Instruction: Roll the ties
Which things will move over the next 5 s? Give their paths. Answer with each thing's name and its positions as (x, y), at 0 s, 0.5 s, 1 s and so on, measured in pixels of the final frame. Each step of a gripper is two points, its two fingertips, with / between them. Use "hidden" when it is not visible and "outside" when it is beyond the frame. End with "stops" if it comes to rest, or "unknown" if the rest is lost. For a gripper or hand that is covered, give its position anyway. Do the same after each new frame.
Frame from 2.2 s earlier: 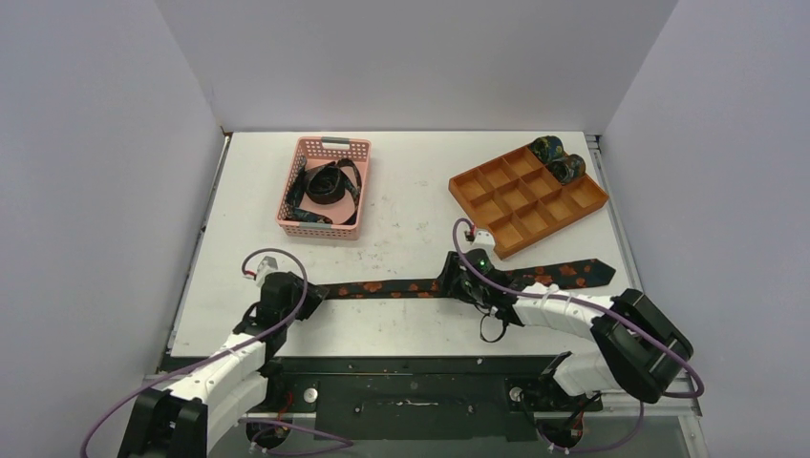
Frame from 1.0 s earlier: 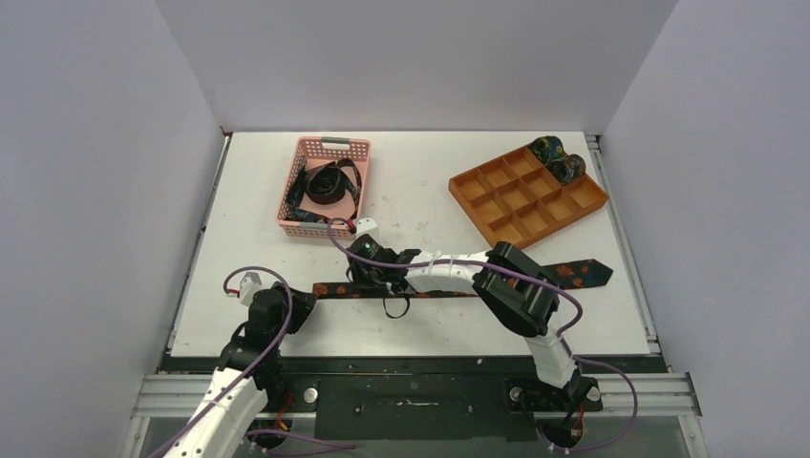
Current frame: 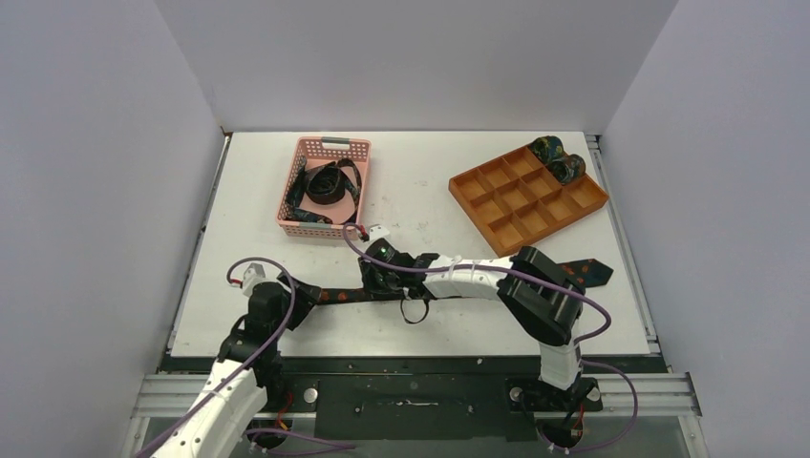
robot's left gripper: (307, 303)/(318, 290) (312, 302)/(323, 289) (312, 299)/(322, 288) (309, 300)/(320, 289) (313, 298)/(317, 293) (319, 290)/(319, 290) (348, 285)/(348, 285) (343, 277)/(343, 277) (343, 279)/(343, 279) (365, 285)/(365, 285) (368, 284)/(378, 284)
robot's right gripper: (365, 289)/(370, 287) (352, 287)/(354, 286) (351, 295)/(352, 295) (350, 295)/(351, 295) (353, 294)/(353, 294) (355, 294)/(355, 294) (338, 295)/(338, 295) (341, 292)/(350, 289) (377, 282)/(382, 281) (407, 274)/(411, 274) (408, 277)/(414, 276)

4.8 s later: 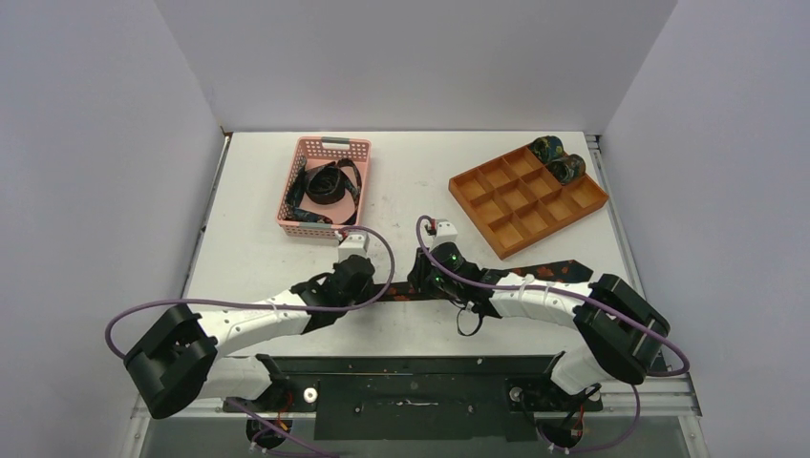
robot's left gripper: (368, 285)/(372, 285) (366, 279)/(382, 279) (316, 291)/(334, 280) (327, 295)/(344, 281) (332, 296)/(347, 283) (332, 298)/(347, 285) (339, 295)/(353, 283) (341, 295)/(353, 284) (350, 294)/(355, 288) (352, 291)/(352, 291) (346, 285)/(347, 285)
robot's right gripper: (409, 277)/(413, 276) (402, 280)/(412, 278) (365, 281)/(374, 279) (373, 287)/(378, 286) (374, 286)/(386, 283) (380, 286)/(386, 284) (381, 286)/(389, 284) (374, 287)/(379, 285) stops

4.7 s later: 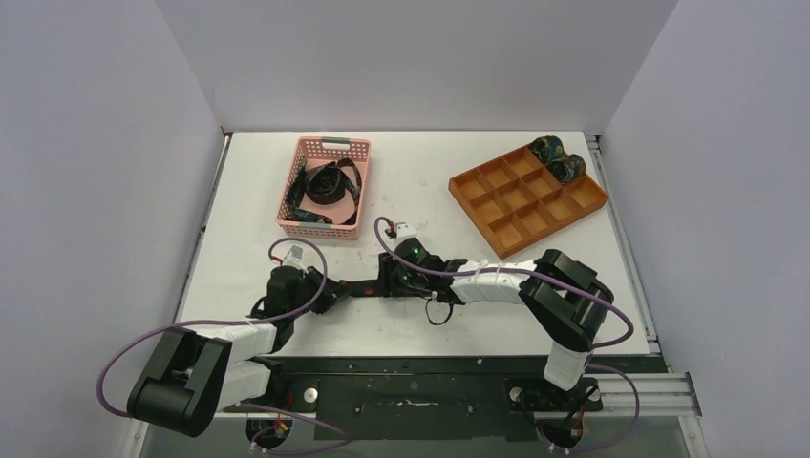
robot's left gripper: (350, 289)/(350, 289) (347, 281)/(347, 281) (344, 277)/(345, 277) (339, 274)/(340, 274) (343, 270)/(343, 270) (345, 270)/(345, 270) (352, 270)/(352, 270) (364, 269)/(364, 269) (375, 269)/(376, 269) (367, 275)/(367, 275) (357, 278)/(357, 278)
robot's right gripper: (377, 286)/(385, 283) (374, 284)/(378, 283) (360, 281)/(362, 281) (363, 282)/(366, 281) (365, 278)/(367, 278) (365, 280)/(367, 280) (353, 275)/(355, 275) (363, 271)/(373, 271) (382, 259)/(388, 259) (382, 271)/(390, 271) (380, 276)/(382, 276)

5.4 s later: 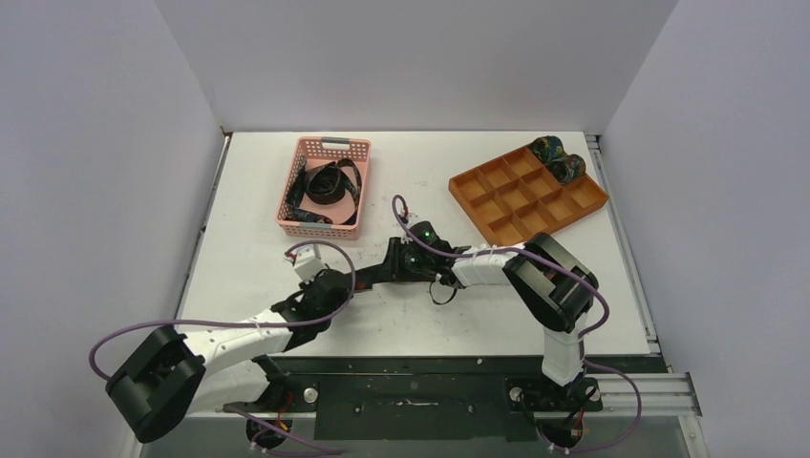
dark tie with orange flowers: (471, 272) (466, 273) (469, 280) (469, 284) (467, 285) (467, 285) (473, 287) (476, 288) (478, 288) (479, 286) (485, 282)
robot's left gripper: (343, 284)/(343, 283) (337, 278)/(337, 278) (335, 278)/(335, 278) (342, 290)/(342, 290) (336, 293)/(336, 293) (333, 281)/(333, 281) (335, 271)/(336, 271) (340, 270)/(341, 270) (340, 270)/(340, 270) (359, 279)/(359, 279) (367, 277)/(368, 277)
robot's right gripper: (377, 273)/(381, 273) (380, 247)/(384, 247) (386, 263)/(390, 263) (399, 285)/(402, 284) (398, 289)/(403, 288) (392, 291)/(396, 290) (386, 290)/(389, 290) (386, 284)/(390, 284) (360, 282)/(362, 282) (349, 278)/(351, 279) (360, 270)/(366, 272)

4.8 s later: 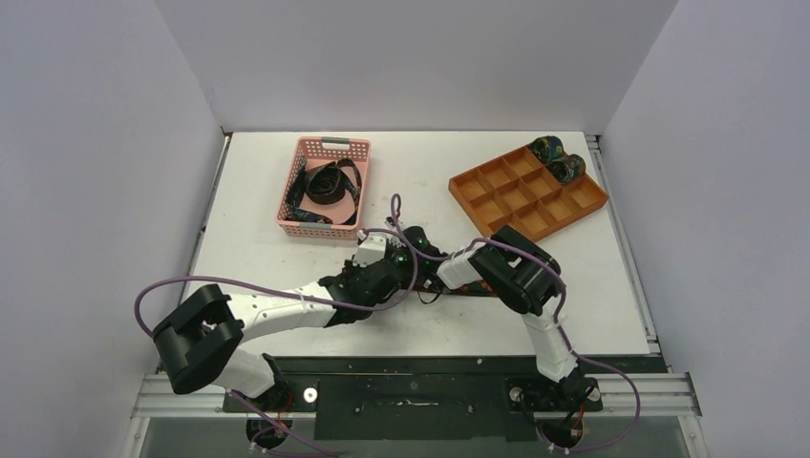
dark tie with orange flowers: (480, 285) (491, 280) (499, 280) (504, 280) (506, 280) (503, 279) (497, 277) (494, 279) stops
robot's left gripper: (363, 281)/(364, 281) (372, 275)/(373, 275) (380, 274)/(381, 275) (394, 271)/(396, 272) (395, 267)/(418, 275) (384, 256)/(411, 262) (365, 259)/(389, 258) (349, 274)/(372, 271) (347, 286)/(369, 283) (346, 286)/(369, 283) (345, 279)/(373, 272)
robot's right gripper: (353, 276)/(355, 276) (369, 267)/(376, 269) (393, 256)/(396, 257) (403, 262)/(405, 263) (406, 258)/(410, 260) (414, 254)/(427, 258) (424, 244)/(435, 246) (407, 252)/(418, 252) (387, 272)/(398, 269) (399, 254)/(416, 253) (409, 283)/(431, 283)

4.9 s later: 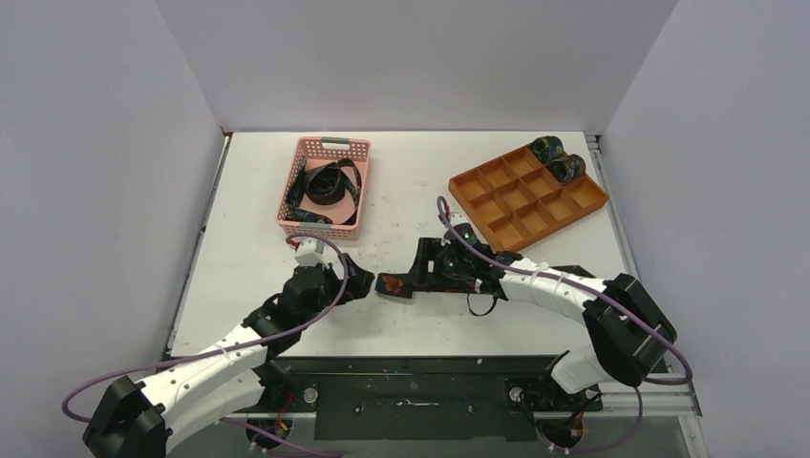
robot's left gripper: (344, 280)/(372, 274) (346, 287)/(373, 279) (345, 292)/(372, 285) (347, 295)/(373, 288) (357, 261)/(380, 253) (352, 274)/(367, 270) (372, 293)/(375, 293) (386, 287)/(388, 287) (396, 280)/(397, 280) (397, 295)/(399, 295) (393, 300)/(395, 300)
robot's right gripper: (409, 276)/(432, 276) (401, 289)/(419, 289) (398, 280)/(402, 280) (397, 276)/(399, 275) (401, 269)/(404, 268) (395, 255)/(416, 252) (390, 231)/(394, 231) (385, 243)/(388, 242) (386, 253)/(388, 253) (376, 278)/(378, 278) (377, 276)/(385, 274)

